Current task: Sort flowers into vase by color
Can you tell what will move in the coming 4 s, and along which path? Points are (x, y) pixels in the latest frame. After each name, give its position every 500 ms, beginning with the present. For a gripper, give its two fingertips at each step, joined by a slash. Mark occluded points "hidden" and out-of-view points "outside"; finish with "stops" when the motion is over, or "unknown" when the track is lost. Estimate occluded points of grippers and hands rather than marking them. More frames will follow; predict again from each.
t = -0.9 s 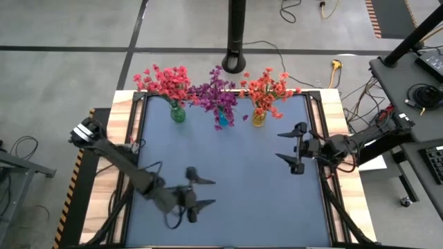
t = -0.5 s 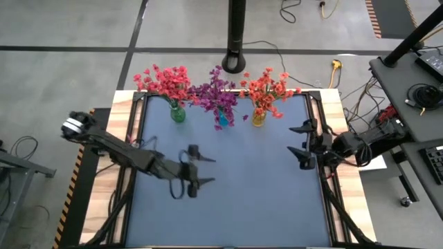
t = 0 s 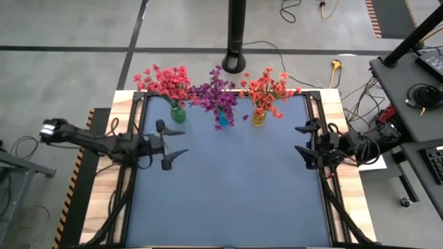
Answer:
robot's left gripper: (186, 134)/(189, 149) (181, 136)/(183, 151) (167, 116)/(176, 125) (168, 116)/(177, 126) (169, 117)/(178, 127) (170, 118)/(179, 128) (171, 119)/(180, 129) stops

